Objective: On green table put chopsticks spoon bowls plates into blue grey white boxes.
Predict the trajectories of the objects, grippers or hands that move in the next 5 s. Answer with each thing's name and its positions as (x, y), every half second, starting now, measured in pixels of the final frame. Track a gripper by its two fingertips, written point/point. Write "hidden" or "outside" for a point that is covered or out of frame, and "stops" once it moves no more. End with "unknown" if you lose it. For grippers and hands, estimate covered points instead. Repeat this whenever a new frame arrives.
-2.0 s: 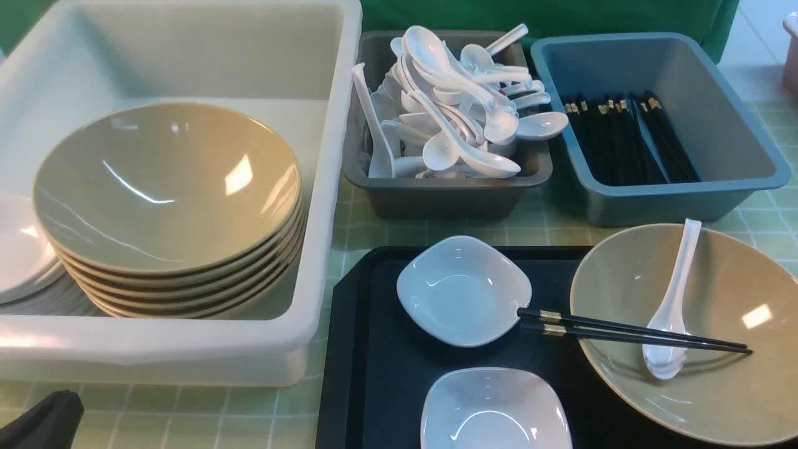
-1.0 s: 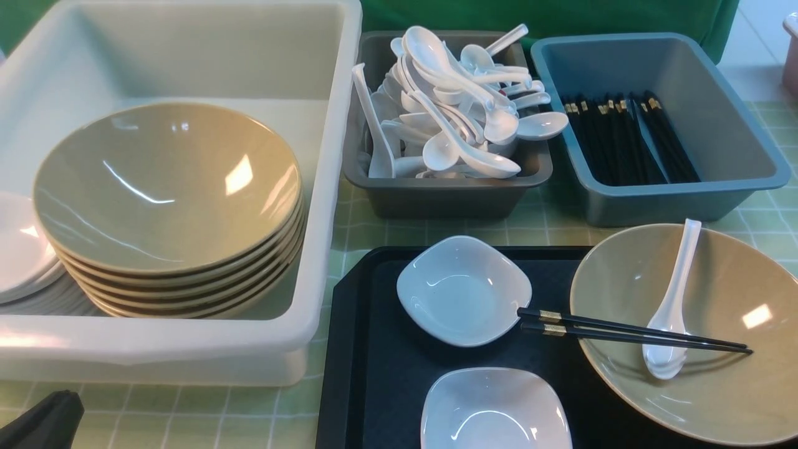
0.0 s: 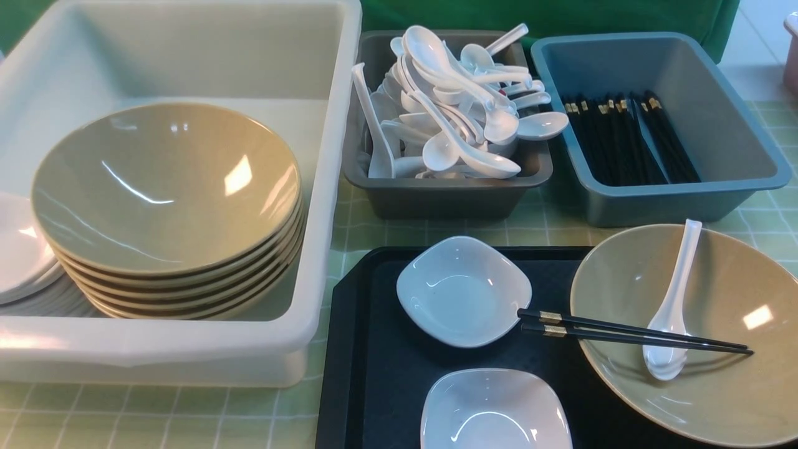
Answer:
pair of black chopsticks: (633, 333) (633, 333) (633, 333) (633, 333) (632, 331) (631, 328) (633, 276) (645, 96) (628, 91) (614, 125) (608, 132)
robot's left gripper: outside outside (183, 241)/(184, 241) (362, 193)/(362, 193) (364, 193)/(364, 193) (361, 199)/(361, 199) (361, 200)/(361, 200) (353, 172)/(353, 172) (352, 169)/(352, 169) (359, 210)/(359, 210) (347, 255)/(347, 255)
robot's right gripper: outside outside outside (673, 330)/(680, 295) (638, 318)/(638, 284) (628, 336)/(626, 310) (622, 297)/(621, 284) (650, 26)/(661, 20) (624, 81)/(634, 79) (643, 56)/(670, 47) (673, 114)/(712, 105)

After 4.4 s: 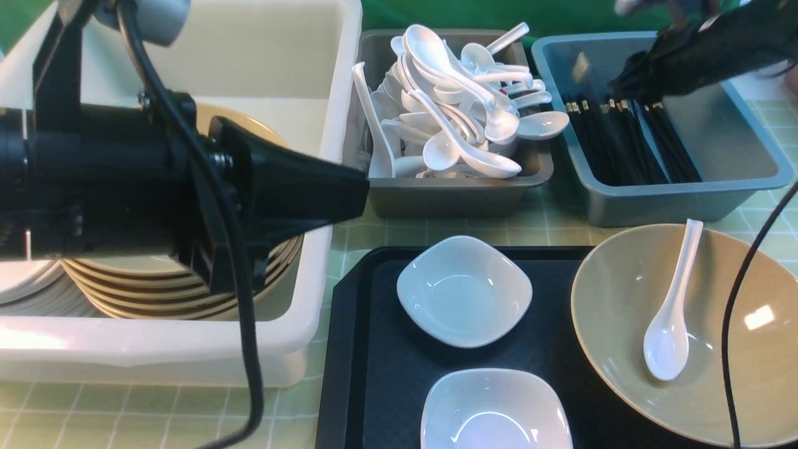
pair of black chopsticks: (615, 123) (609, 130) (603, 137) stops
white soup spoon: (671, 311) (671, 311) (671, 311) (679, 306) (660, 189) (487, 47) (449, 92) (410, 138) (403, 147) stops
robot's left gripper: (357, 192)/(357, 192) (353, 252)/(353, 252) (328, 271)/(328, 271) (327, 272)/(327, 272) (321, 262)/(321, 262) (291, 199)/(291, 199) (291, 205)/(291, 205) (292, 214)/(292, 214) (357, 222)/(357, 223) (532, 240)/(549, 246) (570, 273)/(606, 285)
robot's right gripper: (629, 75)/(649, 69) (682, 31)/(718, 21) (667, 272)/(705, 281) (663, 281)/(687, 288) (669, 131)/(687, 131) outside (402, 41)/(418, 41) outside outside outside outside

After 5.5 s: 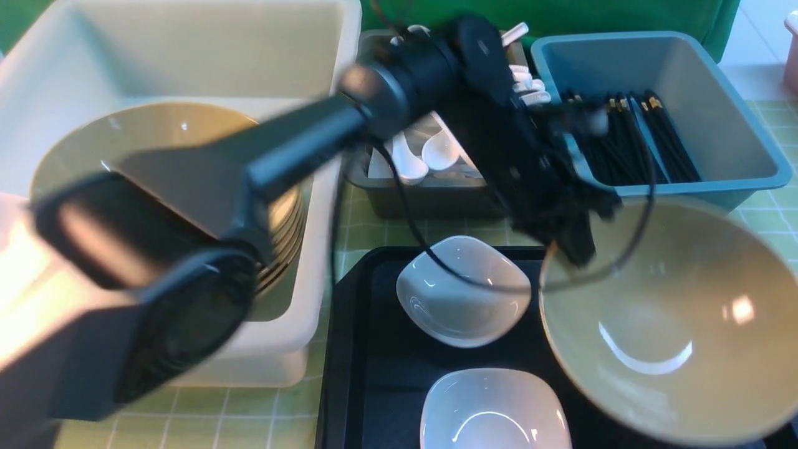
large beige bowl: (678, 321) (447, 243) (215, 166) (134, 147) (153, 166) (165, 178) stops
small white square dish: (464, 291) (464, 291) (464, 291) (464, 291) (464, 291) (464, 291) (464, 291) (464, 291) (469, 293) (456, 173) (200, 119)
robot's left gripper: (582, 250)/(584, 250) (305, 1)/(307, 1) outside (40, 199)/(49, 193) outside/(40, 105) (328, 156)/(380, 162) (428, 224)/(474, 235) (402, 252)/(444, 266) (425, 276)/(434, 278) (439, 183)/(440, 183) (123, 96)/(125, 96)
robot's right gripper: outside (715, 151)/(717, 146) (534, 203)/(536, 198) (534, 204)/(536, 198) (540, 212)/(542, 206) (582, 242)/(587, 234) (663, 251)/(668, 237) (675, 258)/(681, 240) (674, 257)/(681, 237) (673, 255)/(681, 233) (576, 174)/(578, 169)

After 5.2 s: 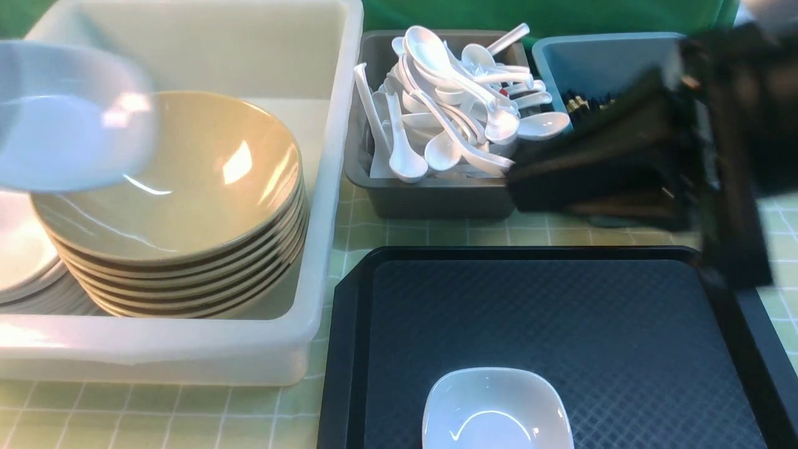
small white square dish: (60, 116) (15, 202) (3, 228) (4, 232) (5, 234) (5, 234) hidden hidden (5, 234) stops
small white square dish: (495, 424) (495, 424) (495, 424) (495, 424) (495, 424) (495, 424) (498, 416) (498, 323) (327, 77) (69, 130) (3, 207)
robot's left gripper: outside outside outside outside (198, 133)/(257, 143) (488, 326)/(502, 375) (495, 367)/(501, 387) (495, 279)/(496, 280) outside outside outside
robot's right gripper: (521, 139)/(523, 136) (492, 138)/(493, 136) (493, 150)/(494, 147) (506, 164)/(507, 158) (728, 182)/(733, 173) outside outside outside (747, 127)/(758, 109) (561, 160)/(568, 146) (559, 159)/(567, 146)

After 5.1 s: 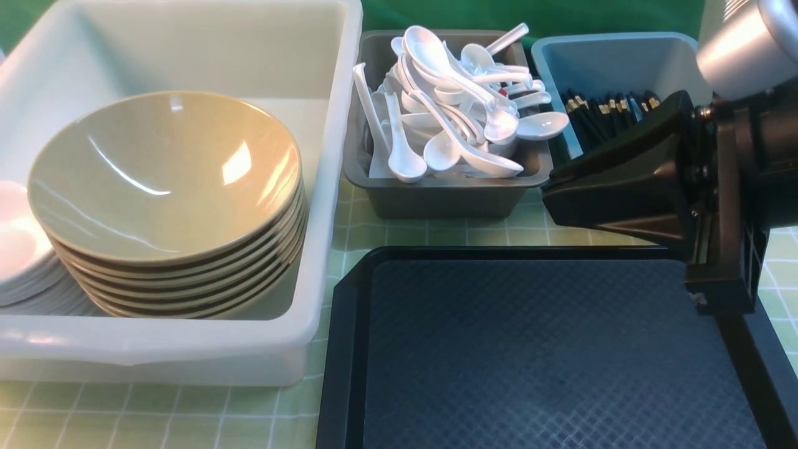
robot's left gripper: outside outside/(17, 51) (182, 138)/(182, 138) (112, 368)/(112, 368) (135, 438)/(135, 438) (51, 353)/(51, 353) (74, 403)/(75, 403) stops
robot's right gripper: (559, 160)/(567, 146) (627, 139)/(638, 129) outside outside outside outside outside outside outside outside outside

